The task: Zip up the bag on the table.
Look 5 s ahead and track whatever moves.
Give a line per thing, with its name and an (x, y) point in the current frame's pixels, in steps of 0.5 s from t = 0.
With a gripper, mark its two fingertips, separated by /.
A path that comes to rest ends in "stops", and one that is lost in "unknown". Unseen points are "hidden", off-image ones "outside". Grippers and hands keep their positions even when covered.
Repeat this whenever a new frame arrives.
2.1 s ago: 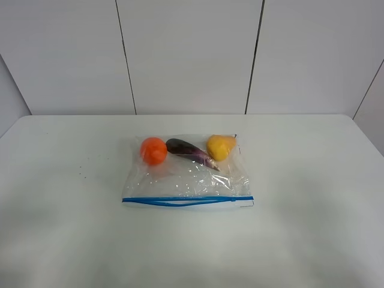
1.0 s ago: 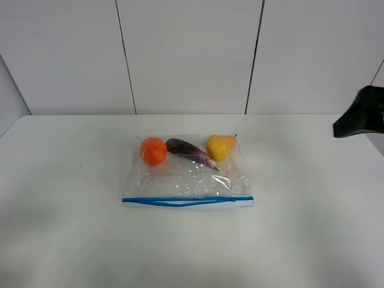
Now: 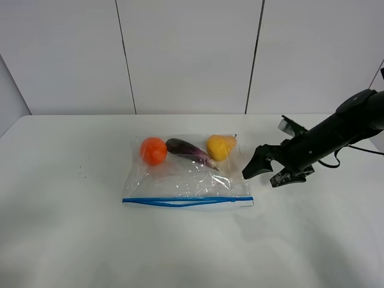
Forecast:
clear zip bag with blue zipper: (187, 172) (187, 172) (187, 172) (187, 172) (186, 171) (185, 169) (184, 167) (182, 162) (178, 152) (174, 150) (174, 149)
orange fruit: (154, 151) (154, 151) (154, 151) (154, 151) (154, 150) (154, 149) (154, 148) (154, 146) (157, 143) stops
yellow pear: (220, 147) (220, 147) (220, 147) (220, 147) (220, 148) (221, 148) (221, 149) (221, 148) (221, 152) (218, 157) (218, 157)
right gripper: (244, 178)/(272, 186) (236, 179)/(256, 191) (232, 182)/(250, 194) (228, 180)/(242, 193) (229, 182)/(238, 192) (231, 185)/(236, 192) (232, 186)/(233, 189) (230, 176)/(231, 179) (226, 162)/(227, 165) (217, 161)/(218, 164) (216, 158)/(218, 161)

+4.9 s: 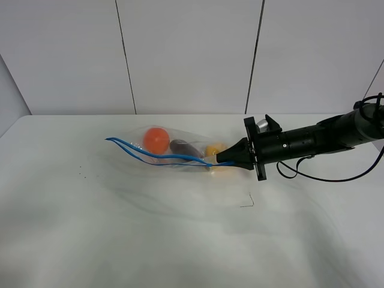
left gripper: outside outside outside outside outside (193, 162)/(181, 133) (202, 166)/(192, 140) (210, 171)/(203, 147) (213, 170)/(207, 150) (211, 165)/(207, 151) (210, 159)/(207, 152)
right gripper: (217, 159)/(218, 162) (216, 156)/(217, 159) (216, 156)/(217, 159) (216, 156)/(217, 159) (216, 156)/(217, 159) (216, 156)/(217, 159) (216, 153)/(217, 156) (215, 151)/(217, 154) stops

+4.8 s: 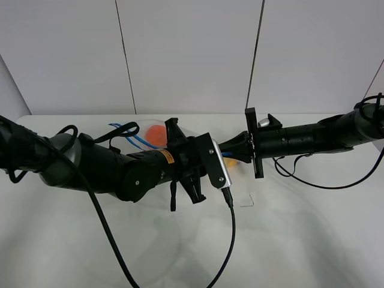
left gripper: (210, 162)/(206, 151) (209, 156)/(208, 153) (209, 154)/(208, 152) (203, 148)/(203, 146) (192, 140)/(192, 138) (181, 136)/(181, 134) (168, 135)/(168, 133) (157, 133)/(157, 131) (146, 132)/(146, 130) (137, 129)/(137, 127) (129, 127)/(129, 125)
right gripper: (215, 149)/(216, 152) (215, 149)/(216, 152) (215, 148)/(216, 151) (214, 144)/(215, 147) (214, 142)/(215, 145) (214, 142)/(215, 145) (213, 143)/(214, 146) stops

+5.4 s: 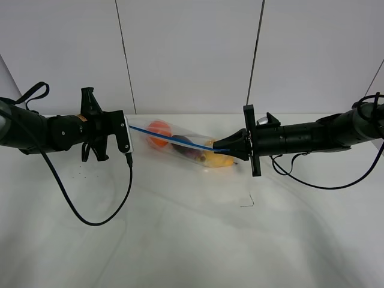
left gripper: (124, 126)/(124, 124) (119, 128)/(119, 126) (106, 131)/(106, 128) (91, 135)/(91, 129) (75, 146)/(65, 141) (63, 166)/(30, 165) (52, 185)/(17, 183) (30, 214)/(1, 212) outside outside outside

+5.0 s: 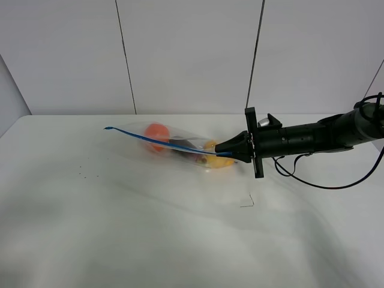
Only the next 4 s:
clear zip bag with blue zipper: (176, 145) (176, 145) (171, 168) (169, 177) stops
orange fruit: (157, 137) (157, 137) (151, 143) (149, 146) stops
purple eggplant: (188, 151) (188, 151) (183, 159) (182, 163) stops
yellow pear: (218, 155) (218, 155) (215, 161) stops
right gripper: (215, 149)/(216, 152) (215, 149)/(216, 153) (239, 153)/(262, 165) (280, 148)/(315, 154) (314, 173)/(358, 176) (343, 214)/(383, 218) (361, 243)/(383, 252) outside outside

